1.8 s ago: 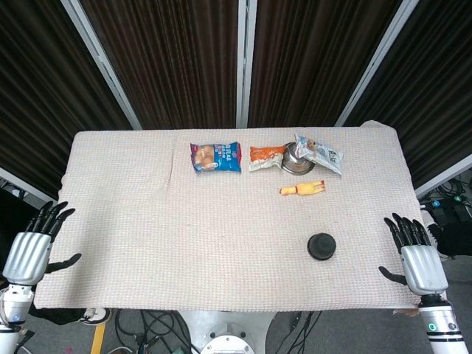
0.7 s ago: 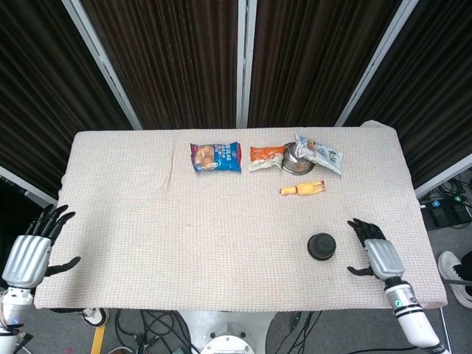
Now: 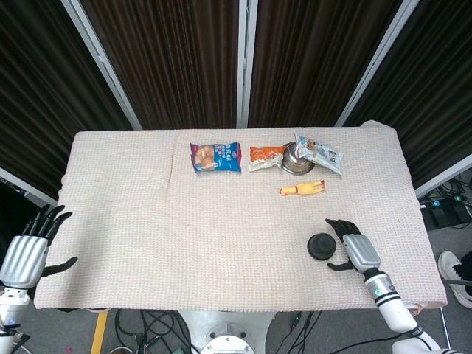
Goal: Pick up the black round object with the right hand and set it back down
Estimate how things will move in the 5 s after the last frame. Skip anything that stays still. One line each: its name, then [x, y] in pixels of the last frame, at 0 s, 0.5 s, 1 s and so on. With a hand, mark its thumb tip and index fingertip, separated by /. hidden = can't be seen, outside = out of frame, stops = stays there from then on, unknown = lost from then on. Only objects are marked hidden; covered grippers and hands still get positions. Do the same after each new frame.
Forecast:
black dice cup lid: [322, 246] [321, 245] [321, 245] [321, 244] [324, 236] [338, 218] [338, 214] [362, 203] [360, 208] [310, 220] [271, 219]
black dice cup base: [321, 246] [319, 245] [319, 245] [320, 244] [323, 236] [336, 218] [335, 215] [358, 203] [357, 208] [309, 220] [270, 220]
right robot hand: [327, 264]/[325, 220] [322, 259]/[323, 223] [320, 259]/[320, 226] [319, 258]/[318, 229] [321, 250]/[320, 222] [332, 234]/[335, 200] [332, 231]/[332, 198] [350, 219]/[359, 182] [351, 223]/[358, 189] [309, 235]/[304, 205] [271, 235]/[263, 204]

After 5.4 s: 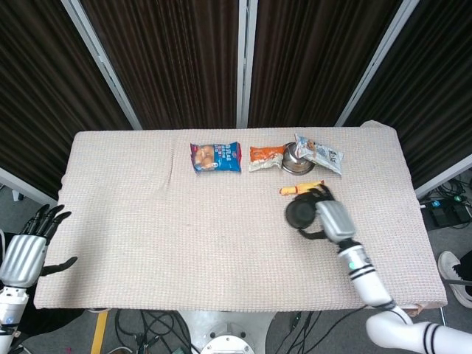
black dice cup lid: [301, 213] [289, 214] [331, 205] [343, 208] [331, 218] [323, 229] [322, 233] [322, 234] [322, 235] [323, 234] [341, 231]
black dice cup base: [299, 214] [288, 214] [329, 206] [341, 209] [330, 219] [321, 231] [320, 233] stops
left robot hand: [77, 257]/[71, 212] [78, 257]/[72, 212] [82, 258]/[77, 213] [85, 258]/[81, 213] [88, 258]/[83, 213] [82, 259]/[78, 214] [76, 258]/[71, 213] stops
right robot hand: [299, 229]/[295, 198] [288, 230]/[282, 198] [327, 221]/[326, 189] [338, 224]/[338, 192] [328, 234]/[325, 204] [321, 243]/[317, 215] [320, 247]/[316, 219] [323, 249]/[319, 211] [323, 249]/[321, 215] [322, 246]/[322, 218] [339, 243]/[341, 216]

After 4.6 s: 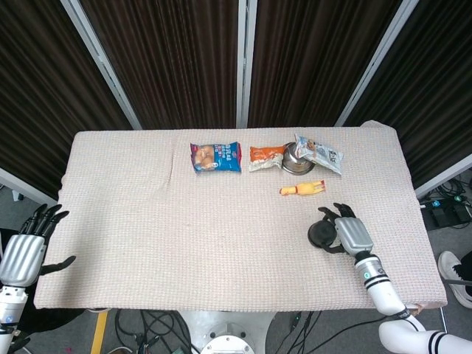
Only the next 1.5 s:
black dice cup lid: [323, 234] [345, 231] [363, 228] [361, 230]
right robot hand: [322, 246]/[322, 218] [344, 242]/[346, 216] [361, 240]/[366, 210] [363, 241]/[368, 192]

